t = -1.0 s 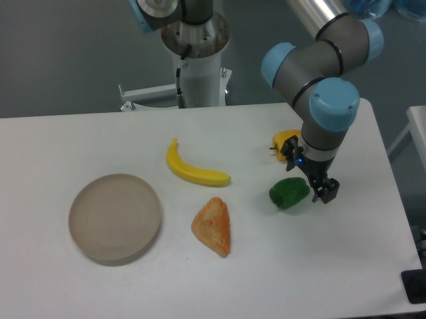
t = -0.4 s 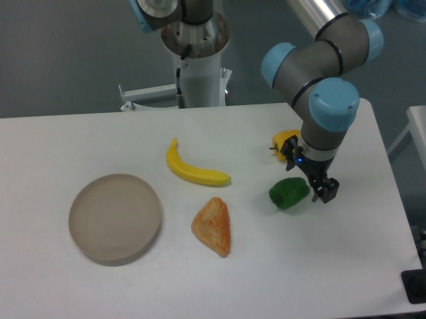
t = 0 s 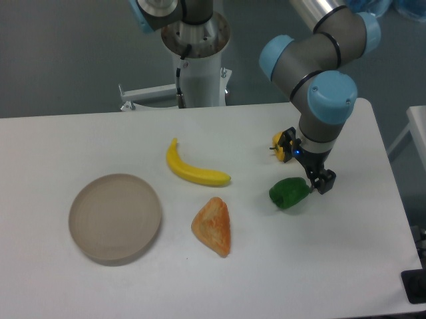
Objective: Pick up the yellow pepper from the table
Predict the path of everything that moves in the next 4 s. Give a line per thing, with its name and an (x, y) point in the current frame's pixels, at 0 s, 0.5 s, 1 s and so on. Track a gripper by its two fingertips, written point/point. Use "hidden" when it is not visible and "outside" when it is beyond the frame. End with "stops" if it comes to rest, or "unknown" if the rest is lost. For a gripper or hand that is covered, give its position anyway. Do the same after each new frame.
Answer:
yellow pepper: (288, 145) (288, 145) (288, 145) (288, 145) (288, 144) (289, 143) (298, 148) (308, 156) (316, 163)
gripper: (314, 191)/(290, 163) (310, 166)/(289, 138) (298, 153)/(280, 126) (300, 151)/(286, 124) (293, 155)/(280, 128) (288, 154)/(277, 129) (301, 151)/(295, 137) (317, 155)/(309, 142) (321, 173)/(310, 161)

